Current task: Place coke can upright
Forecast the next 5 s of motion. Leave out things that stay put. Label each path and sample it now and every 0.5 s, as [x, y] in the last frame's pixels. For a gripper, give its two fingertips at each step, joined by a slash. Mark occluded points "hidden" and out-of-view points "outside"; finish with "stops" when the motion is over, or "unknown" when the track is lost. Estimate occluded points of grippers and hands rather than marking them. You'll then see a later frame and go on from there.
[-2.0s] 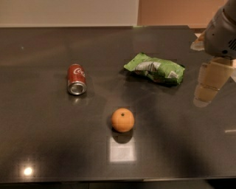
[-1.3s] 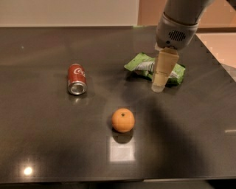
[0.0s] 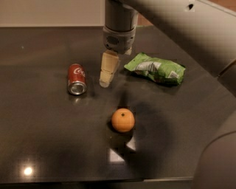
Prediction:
robot gripper: [104, 86]/[128, 53] [89, 80]/[120, 51] [79, 78]/[114, 49] [69, 78]/[107, 48] [64, 77]/[103, 48] [63, 74]/[105, 48] [60, 72]/[105, 52] [57, 72]/[104, 58] [58, 74]/[102, 63] [60, 76]/[100, 67] [61, 76]/[95, 68]

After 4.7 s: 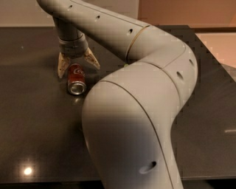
red coke can: [77, 79] [76, 78] [76, 76] [77, 74] [80, 69] [84, 67] [86, 67] [86, 65] [86, 63] [90, 63] [96, 64]
robot gripper: [60, 77]/[99, 68] [62, 75]/[94, 68] [63, 73]/[89, 67] [64, 71]/[86, 64] [66, 66]/[87, 57] [69, 64]/[88, 53] [69, 64]/[86, 53] [69, 62]/[84, 50] [70, 59]/[84, 47] [76, 59]/[91, 45] [83, 59]/[97, 46]

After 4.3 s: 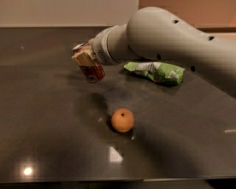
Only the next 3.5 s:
red coke can: [88, 62] [94, 63] [100, 66] [107, 69] [110, 71] [112, 73] stops
robot gripper: [74, 59]/[88, 45] [80, 59]/[95, 46] [89, 62]/[103, 48] [96, 66]/[110, 51] [100, 68]/[113, 54] [102, 70]/[115, 55] [103, 70]/[117, 56] [104, 70]/[118, 56]

